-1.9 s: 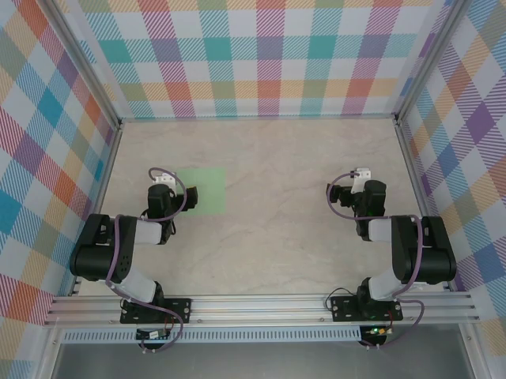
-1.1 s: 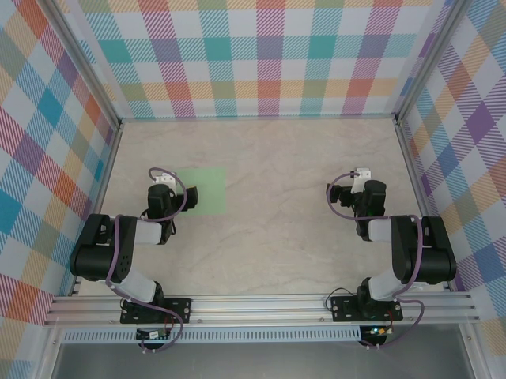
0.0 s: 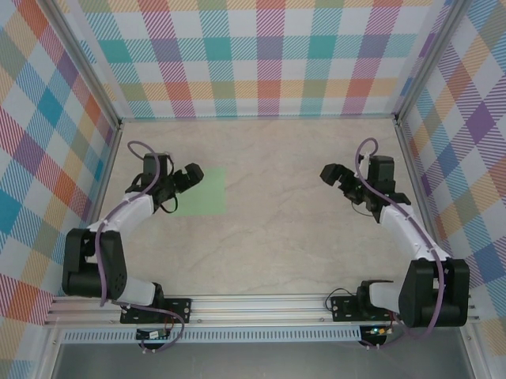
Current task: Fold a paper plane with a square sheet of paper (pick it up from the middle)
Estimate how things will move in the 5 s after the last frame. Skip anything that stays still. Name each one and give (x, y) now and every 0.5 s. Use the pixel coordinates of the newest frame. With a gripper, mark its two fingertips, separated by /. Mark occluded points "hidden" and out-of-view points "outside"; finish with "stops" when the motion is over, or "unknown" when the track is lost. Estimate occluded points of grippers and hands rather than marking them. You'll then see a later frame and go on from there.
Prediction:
light green square paper sheet: (198, 191) (199, 190) (219, 193) (237, 201) (242, 204) (247, 206) (264, 211) (273, 213) (277, 215) stops
robot's left gripper: (177, 186)/(198, 173) (192, 192)/(211, 179) (224, 199)/(243, 186) (208, 203)/(229, 189) (191, 219)/(212, 206) (201, 221)/(221, 209) (206, 220)/(226, 208) (200, 214)/(220, 204) (206, 215)/(227, 205) (209, 214)/(230, 203) (213, 206)/(234, 196)
robot's right gripper: (322, 173)/(340, 185) (304, 179)/(321, 192) (299, 189)/(318, 201) (278, 193)/(295, 200) (240, 193)/(254, 197) (255, 205)/(270, 208) (277, 211)/(293, 214) (271, 208)/(287, 212) (274, 214)/(291, 217) (268, 204)/(296, 207) (265, 211)/(292, 213)

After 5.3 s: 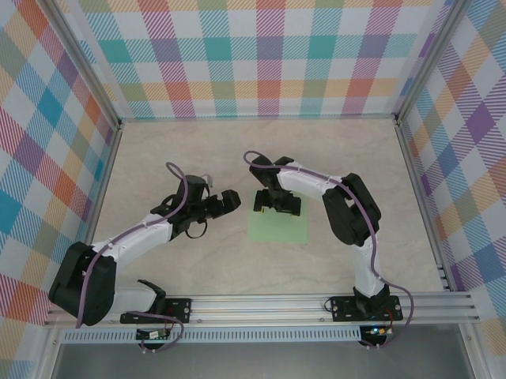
light green square paper sheet: (278, 216) (278, 216) (279, 216) (277, 216) (267, 210) (257, 205) (260, 212) (268, 212) stops
robot's left gripper: (216, 209)/(237, 200) (217, 210)/(239, 201) (217, 210)/(239, 202) (217, 211)/(238, 203) (216, 210)/(237, 201) (223, 214)/(241, 202) (229, 219)/(246, 207) (244, 216)/(256, 208) (253, 217)/(262, 211) (260, 213)/(262, 212) (260, 212)/(261, 211)
robot's right gripper: (264, 210)/(291, 213) (264, 212)/(290, 215) (265, 213)/(290, 215) (268, 214)/(284, 214) (266, 207)/(272, 208) (253, 194)/(259, 199) (260, 203)/(274, 210) (271, 205)/(287, 213) (273, 205)/(288, 214) (274, 205)/(288, 215) (278, 208)/(289, 217)

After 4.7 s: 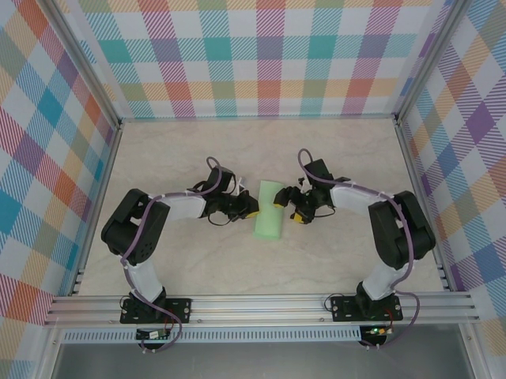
robot's left gripper: (260, 211)/(261, 211) (260, 212)/(261, 212) (257, 214)/(262, 211) (239, 206)/(248, 201) (235, 209)/(246, 205) (235, 209)/(246, 205) (234, 211)/(245, 206) (245, 210)/(254, 206) (262, 213)/(268, 210) stops

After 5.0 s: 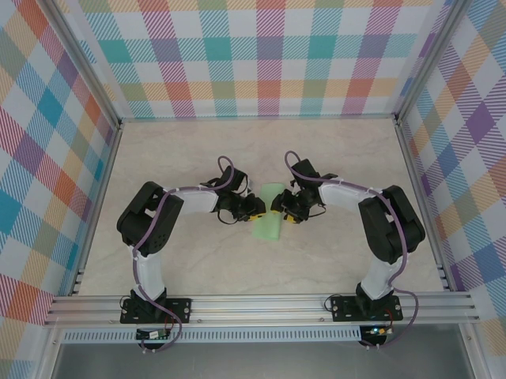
robot's left gripper: (261, 216)/(266, 213) (247, 202)/(257, 197) (249, 216)/(262, 209) (262, 210)/(266, 208) (265, 209)/(267, 207) (269, 208)/(271, 206) (271, 208)/(273, 206) (272, 204)/(274, 203) (268, 208)/(269, 206) (265, 210)/(268, 206) (239, 213)/(253, 203)
robot's right gripper: (273, 212)/(284, 218) (274, 211)/(285, 218) (277, 211)/(289, 218) (278, 209)/(290, 217) (276, 204)/(286, 213) (276, 205)/(285, 215) (282, 199)/(293, 211) (286, 204)/(297, 216) (280, 204)/(289, 215) (275, 205)/(285, 214) (271, 207)/(284, 215)

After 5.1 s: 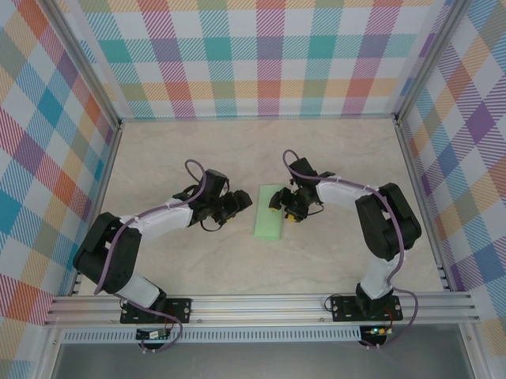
robot's left gripper: (234, 213)/(249, 204) (225, 212)/(240, 202) (223, 215)/(238, 204) (223, 215)/(238, 204) (224, 216)/(239, 205) (227, 215)/(240, 206) (234, 214)/(242, 208) (237, 213)/(244, 208) (258, 206)/(258, 206) (260, 210)/(260, 210) (261, 211)/(261, 211)

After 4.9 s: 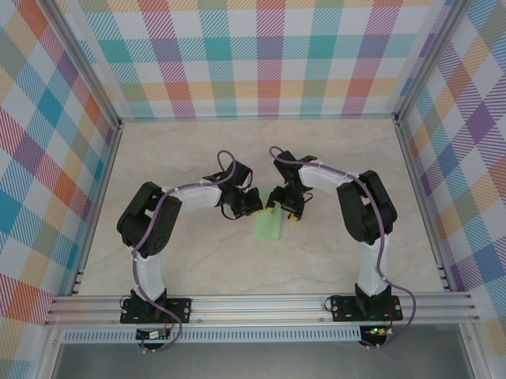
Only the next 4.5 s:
robot's right gripper: (271, 212)/(288, 219) (271, 212)/(288, 219) (273, 206)/(292, 215) (272, 205)/(272, 205) (276, 215)/(276, 215) (277, 218)/(277, 218) (275, 217)/(275, 217) (277, 224)/(277, 224) (273, 225)/(273, 225) (274, 230)/(274, 230)

